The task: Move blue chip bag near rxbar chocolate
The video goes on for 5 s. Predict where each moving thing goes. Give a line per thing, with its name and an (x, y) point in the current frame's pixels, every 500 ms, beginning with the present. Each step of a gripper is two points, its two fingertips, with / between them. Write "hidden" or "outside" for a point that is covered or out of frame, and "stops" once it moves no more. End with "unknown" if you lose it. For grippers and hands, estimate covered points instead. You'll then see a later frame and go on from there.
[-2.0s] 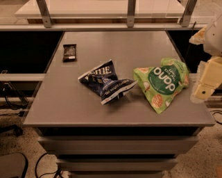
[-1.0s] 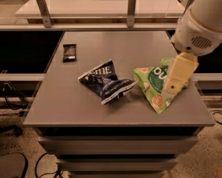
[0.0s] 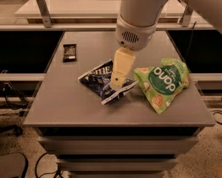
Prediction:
blue chip bag: (106, 83) (106, 83) (106, 83) (106, 83) (106, 84) (106, 85) (106, 86) (106, 82) (105, 73) (101, 65) (91, 57)
robot gripper with yellow fingers: (115, 88)/(128, 39) (101, 93)/(118, 47) (94, 98)/(117, 57) (95, 99)/(115, 64) (97, 100)/(114, 71) (98, 99)/(111, 77) (99, 95)/(106, 83) (100, 91)/(107, 79) (101, 83)/(107, 71) (97, 75)/(104, 63) (87, 67)/(94, 55)

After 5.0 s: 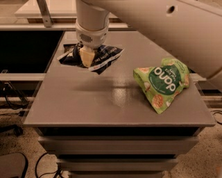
blue chip bag: (91, 57) (76, 46) (70, 39) (73, 37) (77, 36) (80, 36) (82, 36) (82, 36) (82, 35) (83, 36) (84, 37)
robot gripper with yellow fingers: (87, 67)/(94, 55) (74, 55)/(80, 44) (66, 47)/(74, 37) (67, 42)/(76, 33) (70, 40)/(79, 32) (73, 39)/(82, 31) (74, 38)/(83, 31) (74, 38)/(84, 31) (75, 38)/(84, 30) (75, 38)/(85, 30) (76, 40)/(88, 30)

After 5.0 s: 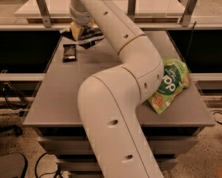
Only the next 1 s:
blue chip bag: (84, 37) (88, 43) (87, 43)
robot gripper with yellow fingers: (76, 40)/(88, 30) (70, 44)/(97, 27) (66, 43)/(100, 26)

